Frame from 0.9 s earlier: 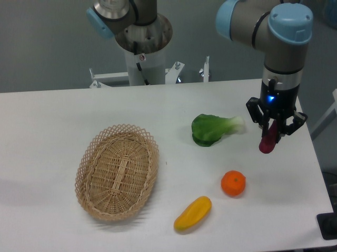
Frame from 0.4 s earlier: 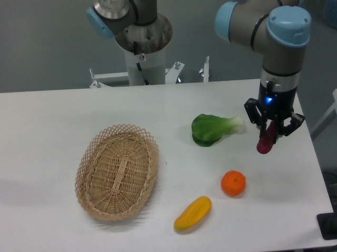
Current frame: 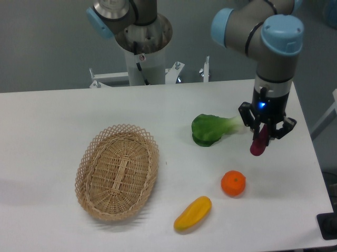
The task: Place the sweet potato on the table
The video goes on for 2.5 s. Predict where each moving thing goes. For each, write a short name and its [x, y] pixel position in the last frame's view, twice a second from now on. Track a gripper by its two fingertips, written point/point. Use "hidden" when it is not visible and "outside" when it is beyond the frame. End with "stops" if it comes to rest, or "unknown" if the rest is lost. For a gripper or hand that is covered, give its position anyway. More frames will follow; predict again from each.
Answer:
purple sweet potato: [260, 140] [239, 153] [215, 167] [209, 168] [202, 170] [196, 171]
gripper: [268, 143]/[257, 138] [246, 154]/[236, 151] [220, 169]/[210, 167] [202, 173]/[193, 170] [206, 176]/[187, 169] [229, 180]/[199, 171]

